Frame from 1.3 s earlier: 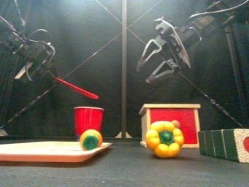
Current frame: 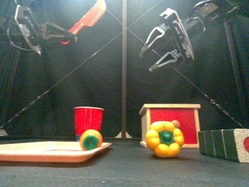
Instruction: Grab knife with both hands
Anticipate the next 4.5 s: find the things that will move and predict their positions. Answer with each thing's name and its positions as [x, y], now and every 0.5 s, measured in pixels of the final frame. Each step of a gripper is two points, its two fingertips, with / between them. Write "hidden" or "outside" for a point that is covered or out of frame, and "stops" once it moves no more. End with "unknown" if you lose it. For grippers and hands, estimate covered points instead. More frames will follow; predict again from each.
red plastic knife: [87, 20] [91, 40] [91, 56] [90, 61] [93, 64] [95, 67] [95, 67] [96, 68] [99, 71] [102, 74]
left gripper: [76, 39]/[75, 37] [74, 57]/[73, 55] [69, 71]/[68, 68] [67, 75]/[66, 72] [68, 78]/[67, 75] [68, 80]/[68, 77] [68, 81]/[68, 78] [70, 80]/[69, 77] [72, 78]/[71, 75] [74, 76]/[73, 73]
right gripper: [140, 56]/[150, 70] [143, 44]/[154, 59] [140, 31]/[149, 46] [131, 29]/[139, 44] [125, 44]/[133, 55] [119, 58]/[128, 64] [120, 61]/[125, 63] [122, 66]/[125, 66] [125, 72]/[128, 71] [129, 78]/[130, 76]

